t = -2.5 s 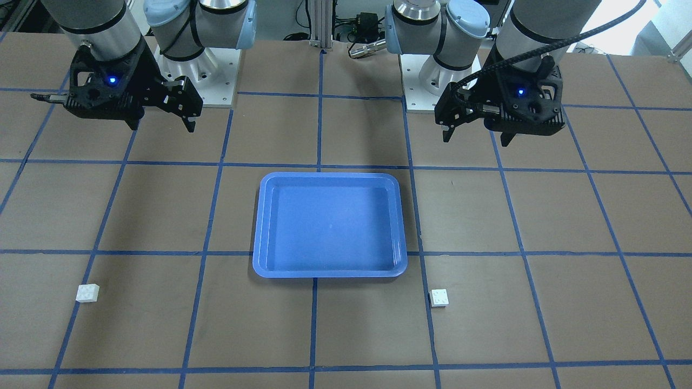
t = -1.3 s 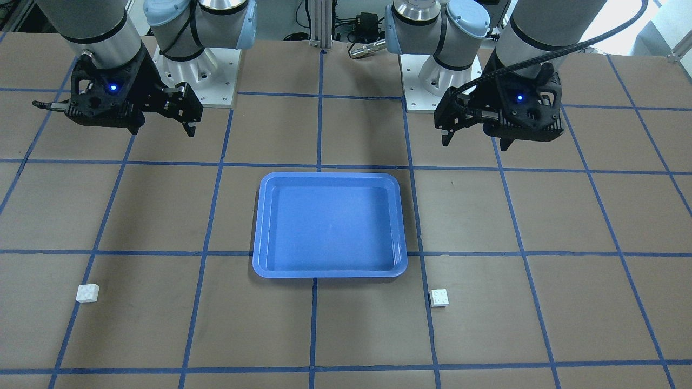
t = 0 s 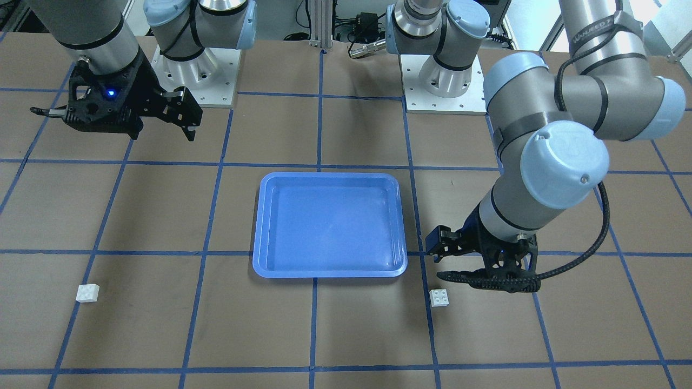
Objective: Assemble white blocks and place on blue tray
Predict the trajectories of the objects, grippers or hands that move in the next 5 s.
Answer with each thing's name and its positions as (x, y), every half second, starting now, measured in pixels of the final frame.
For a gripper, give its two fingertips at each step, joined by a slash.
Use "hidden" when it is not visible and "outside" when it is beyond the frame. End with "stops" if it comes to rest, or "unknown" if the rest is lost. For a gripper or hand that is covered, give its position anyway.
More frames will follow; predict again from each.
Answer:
white block: (439, 297) (439, 297) (439, 297) (439, 297) (439, 297) (439, 297) (439, 297) (439, 297) (435, 294) (404, 272) (373, 250)
robot's left gripper: (488, 260)/(439, 257) (477, 290)/(432, 288) (465, 297)/(423, 296) (458, 293)/(420, 292) (457, 295)/(421, 294) (461, 300)/(427, 300) (458, 300)/(429, 300) (453, 300)/(432, 300) (447, 300)/(432, 300) (427, 274)/(411, 274) (381, 244)/(365, 245)
robot's right gripper: (191, 137)/(139, 136) (163, 153)/(112, 162) (101, 168)/(52, 194) (61, 194)/(20, 230) (44, 215)/(12, 258) (44, 236)/(21, 281) (45, 250)/(23, 295) (52, 267)/(32, 311) (69, 272)/(54, 315) (80, 273)/(67, 316) (85, 274)/(73, 316)

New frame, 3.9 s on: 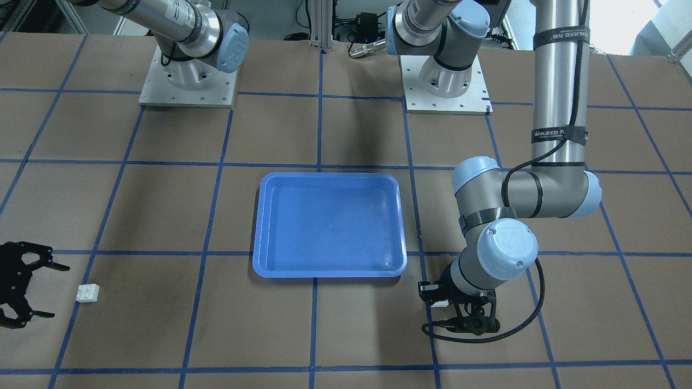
white block: (88, 293) (88, 293) (88, 293) (88, 293) (88, 293) (88, 293) (89, 291) (91, 286) (132, 267) (172, 248) (212, 230)
white block: (439, 297) (408, 275) (377, 253) (348, 232) (341, 227) stops
robot's left gripper: (448, 300)/(432, 300) (433, 278)/(417, 278) (386, 247)/(370, 248) (353, 235)/(338, 236) (345, 230)/(330, 232) (345, 227)/(331, 228) (346, 225)/(331, 226) (355, 225)/(323, 227) (367, 230)/(333, 232) (360, 229)/(351, 229) (356, 227)/(356, 227)
robot's right gripper: (68, 272)/(53, 315) (79, 273)/(66, 315) (85, 274)/(73, 316) (89, 276)/(79, 315) (87, 275)/(79, 311) (88, 276)/(81, 309) (91, 284)/(88, 301) (92, 279)/(90, 296) (116, 265)/(114, 283) (165, 244)/(161, 262) (217, 223)/(212, 238)

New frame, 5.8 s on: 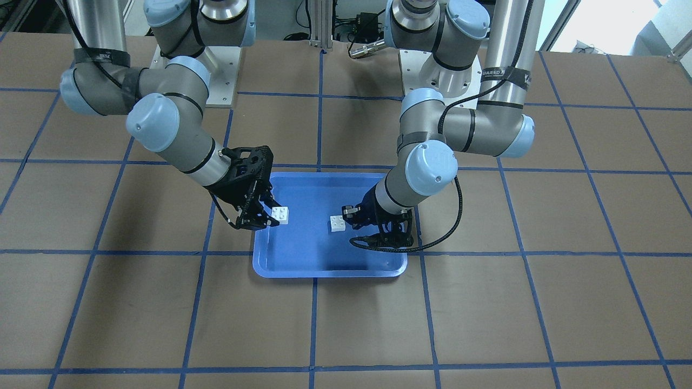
white block: (279, 215) (297, 222) (313, 227) (317, 226) (320, 225) stops
robot's right gripper: (279, 210)/(277, 224) (301, 221)/(299, 235) (312, 222)/(310, 235) (318, 221)/(316, 234) (321, 219)/(319, 232) (322, 218)/(320, 231) (322, 217)/(320, 230) (324, 216)/(321, 229) (325, 211)/(319, 232) (316, 202)/(300, 234) (278, 185)/(246, 212)

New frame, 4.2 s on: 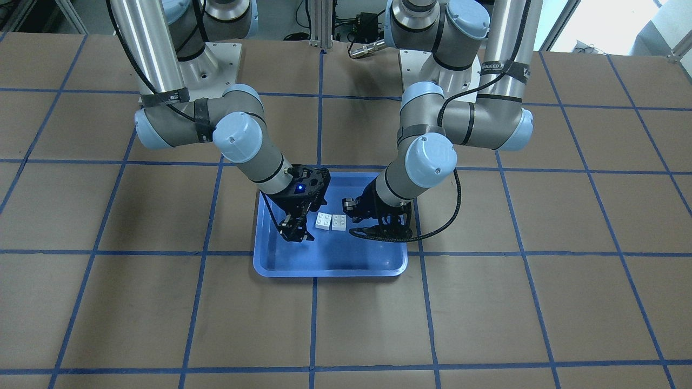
robot's left gripper: (356, 219)/(355, 219) (355, 222)/(355, 222) (353, 221)/(352, 221) (351, 220)/(350, 220) (348, 218)/(348, 218) (346, 217)/(346, 217) (344, 216)/(344, 216) (339, 213)/(339, 213) (345, 214)/(345, 213) (373, 201)/(372, 201) (423, 161)/(421, 161)
robot's right gripper: (324, 206)/(313, 236) (308, 195)/(286, 226) (248, 180)/(210, 203) (191, 158)/(144, 173) (170, 143)/(119, 145) (162, 131)/(111, 128) (160, 119)/(110, 111) (166, 116)/(115, 104) (167, 115)/(115, 103) (172, 115)/(122, 101) (184, 116)/(133, 104)

